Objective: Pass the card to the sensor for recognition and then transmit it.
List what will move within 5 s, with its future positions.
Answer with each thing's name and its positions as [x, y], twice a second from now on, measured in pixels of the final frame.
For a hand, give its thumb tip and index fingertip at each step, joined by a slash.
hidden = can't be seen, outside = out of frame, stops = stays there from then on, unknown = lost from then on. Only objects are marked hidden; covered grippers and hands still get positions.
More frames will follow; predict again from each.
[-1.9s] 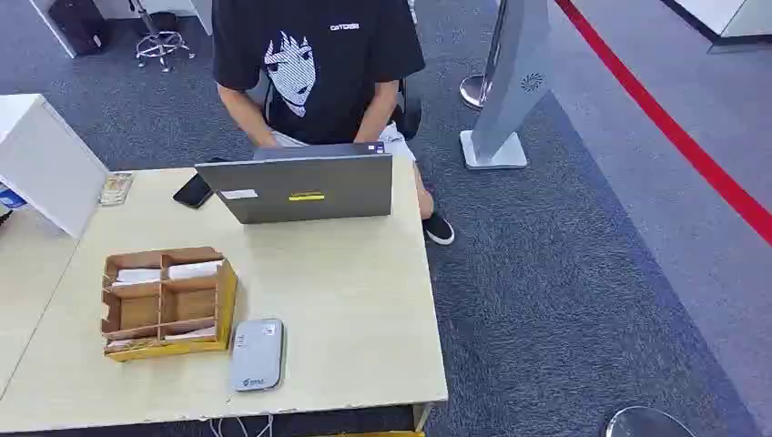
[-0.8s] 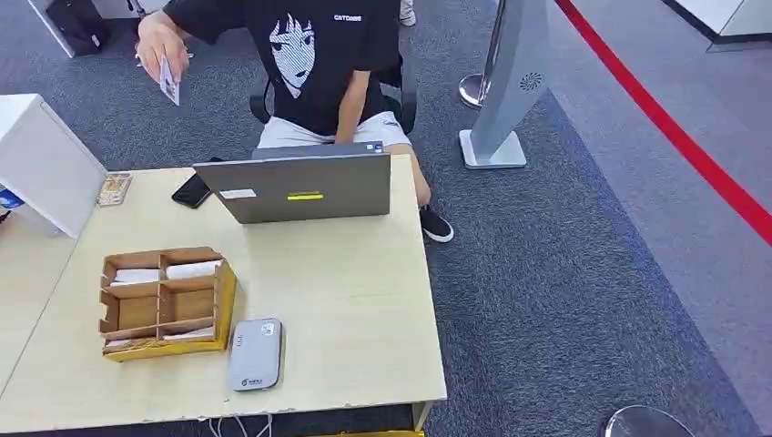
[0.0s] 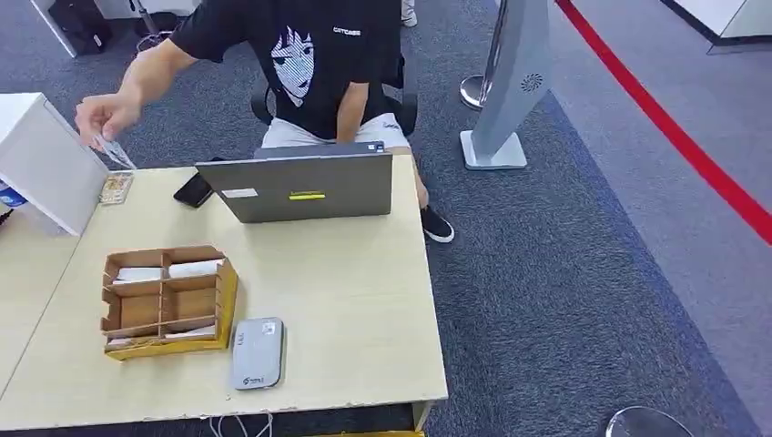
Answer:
white ID card: [117, 153] [139, 217] [163, 270] [148, 270] [158, 289] [196, 318] [233, 343] [246, 356] [239, 342] [187, 285] [144, 257]
robot hand: outside [145, 326]/[51, 268] [170, 287]/[117, 233] [152, 276]/[123, 258] [160, 290]/[138, 288] [198, 318]/[176, 314] [231, 339]/[212, 333] [242, 349]/[225, 342] [238, 339]/[220, 331] [191, 284]/[168, 278] [146, 255]/[123, 250]
human hand on the left: [107, 136]/[98, 148] [127, 210]/[118, 221] [155, 260]/[141, 272] [150, 259]/[133, 267] [134, 201]/[133, 211] [118, 165]/[111, 178] [120, 175]/[100, 190] [124, 180]/[104, 197] [124, 180]/[106, 196] [146, 152]/[117, 164] [168, 221]/[125, 239]
human hand on the right: outside outside outside outside outside [310, 0]/[289, 0] [309, 0]/[291, 0] [307, 0]/[290, 0] [308, 0]/[289, 0] [343, 75]/[339, 88] [423, 117]/[431, 124]

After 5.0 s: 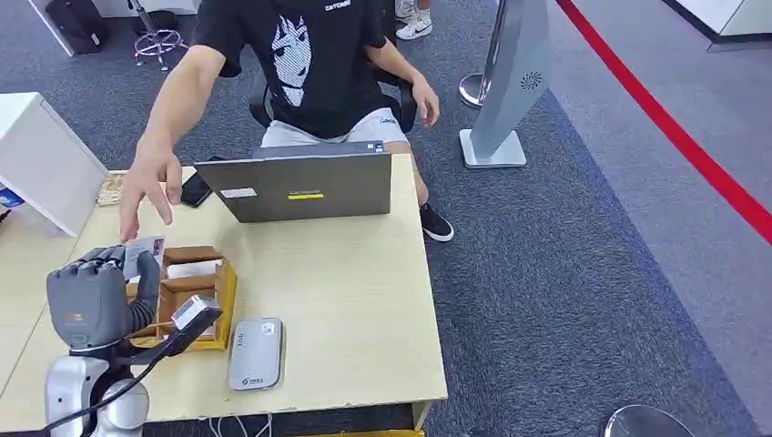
white ID card: [144, 257] [146, 219] [151, 192] [158, 185] stops
tan patterned card: [115, 188] [115, 188] [115, 188] [115, 188] [125, 193] [158, 228] [150, 279] [141, 331] [140, 342] stops
robot hand: [146, 255]/[123, 250] [155, 258]/[125, 234] [168, 276]/[118, 232] [180, 316]/[118, 257] [169, 362]/[141, 303] [143, 377]/[118, 315] [147, 371]/[122, 310] [150, 366]/[126, 304] [149, 363]/[123, 302] [146, 361]/[119, 302] [135, 350]/[119, 331]
human hand on the left: [168, 221]/[125, 239] [157, 198]/[134, 207] [154, 180]/[144, 185] [145, 172]/[136, 179] [135, 186]/[125, 194] [160, 181]/[161, 197] [188, 104]/[191, 109] [215, 27]/[220, 20] outside outside outside
human hand on the right: [423, 117]/[431, 124] [423, 119]/[428, 127] [420, 121]/[426, 129] [417, 124]/[423, 133] [415, 127]/[421, 135] [413, 118]/[420, 125] [402, 70]/[408, 69] [391, 22]/[397, 14] outside outside outside

